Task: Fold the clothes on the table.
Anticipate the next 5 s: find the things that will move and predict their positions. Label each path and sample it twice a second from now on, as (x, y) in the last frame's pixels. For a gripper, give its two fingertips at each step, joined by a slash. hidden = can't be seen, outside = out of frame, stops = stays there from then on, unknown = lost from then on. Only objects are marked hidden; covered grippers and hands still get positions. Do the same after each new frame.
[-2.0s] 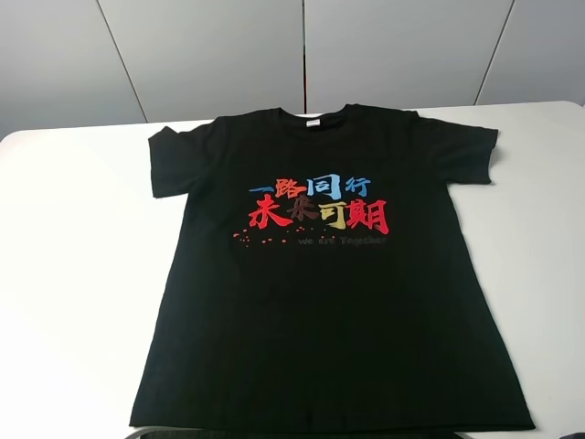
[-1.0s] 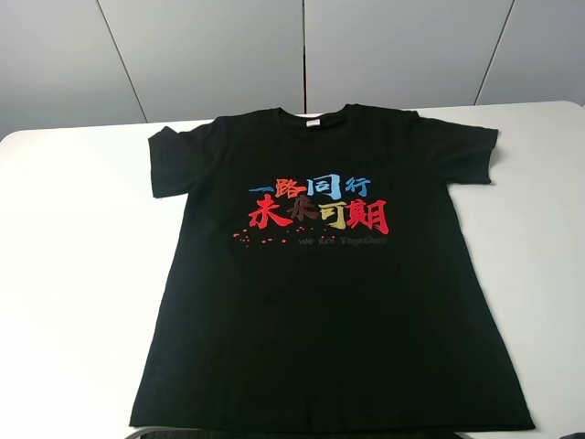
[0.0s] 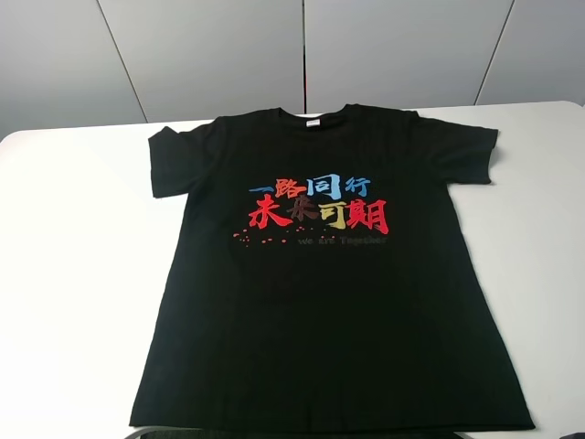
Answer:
left gripper: outside outside outside (42, 88)/(45, 80) (128, 164)/(134, 157) (166, 224)/(171, 217) (183, 228)/(190, 213) (194, 240)/(201, 219) (191, 240)/(200, 218) stops
right gripper: outside outside outside (500, 102)/(493, 91) (448, 179)/(443, 171) (461, 218)/(456, 209) (447, 214)/(440, 196) (440, 211)/(434, 189) (435, 211)/(430, 189) (436, 217)/(431, 195) (438, 235)/(432, 212)

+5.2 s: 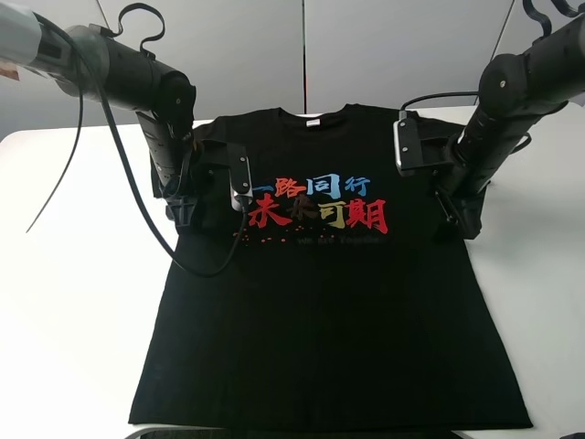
black printed T-shirt: (324, 271) (324, 271) (324, 273) (324, 275) (324, 275) (324, 275) (325, 275) (325, 275) (325, 276) (326, 279) (322, 234)
left gripper: (190, 237)/(199, 216) (190, 237)/(199, 216) (189, 239)/(198, 219) (188, 241)/(197, 222) (188, 241)/(193, 231) (189, 236)/(194, 226) (189, 234)/(198, 217) (189, 234)/(198, 216) (190, 236)/(197, 223) (190, 238)/(194, 231) (179, 198)/(183, 192)
right gripper: (439, 241)/(432, 219) (438, 241)/(432, 219) (433, 240)/(430, 225) (429, 238)/(427, 230) (429, 238)/(427, 230) (429, 238)/(427, 231) (430, 239)/(428, 231) (429, 239)/(427, 231) (429, 239)/(427, 231) (429, 239)/(427, 231) (434, 190)/(431, 183)

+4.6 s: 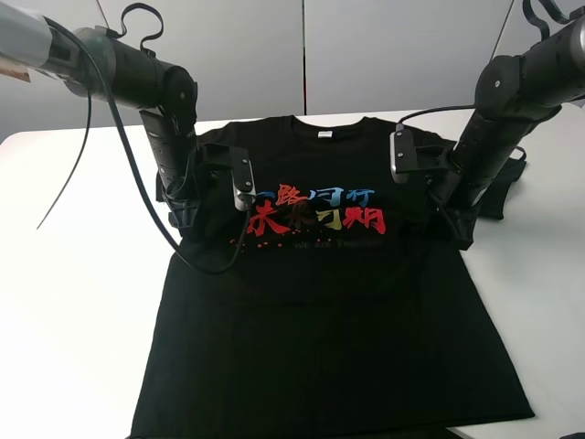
black printed T-shirt: (326, 280) (320, 216) (314, 153) (308, 89) (292, 84) (290, 196) (287, 231) (281, 227) (278, 226) stops
left gripper: (190, 239)/(194, 232) (174, 183)/(178, 176) (158, 127)/(163, 120) (142, 71)/(148, 64) (111, 73)/(116, 67) (100, 208)/(107, 201) (119, 245)/(126, 238) (138, 228)/(144, 222) (156, 249)/(164, 241) (149, 198)/(166, 182) (130, 160)/(152, 145)
right gripper: (429, 239)/(427, 231) (436, 171)/(433, 164) (443, 103)/(439, 96) (449, 36)/(446, 28) (439, 24)/(435, 16) (448, 197)/(444, 190) (442, 235)/(438, 229) (427, 219)/(423, 213) (409, 209)/(404, 201) (422, 131)/(399, 121) (421, 156)/(427, 124)

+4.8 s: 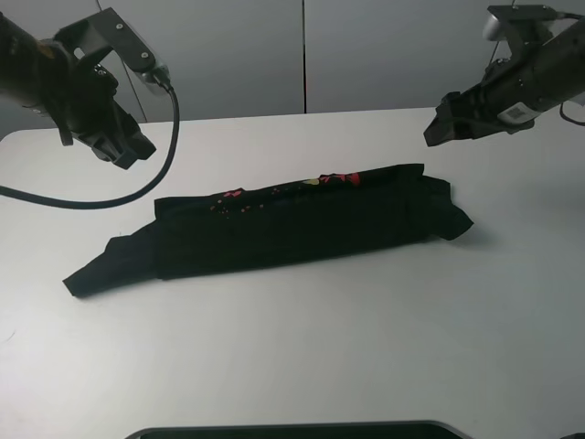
black printed T-shirt: (279, 225) (271, 225) (264, 225) (298, 219) (364, 207) (345, 209) (324, 216) (306, 222) stops
left gripper: (129, 166)/(153, 150) (132, 152)/(150, 138) (136, 138)/(147, 126) (137, 141)/(147, 129) (139, 141)/(149, 129) (144, 140)/(153, 127) (146, 139)/(155, 125) (149, 138)/(157, 124) (142, 127)/(150, 113) (121, 94)/(128, 78) outside
right gripper: (429, 144)/(437, 112) (409, 175)/(412, 143) (390, 206)/(387, 174) (429, 178)/(426, 166) (472, 134)/(471, 123) (383, 132)/(383, 119) (319, 165)/(322, 144) (260, 195)/(267, 165) (236, 204)/(251, 167) (211, 216)/(225, 177) outside

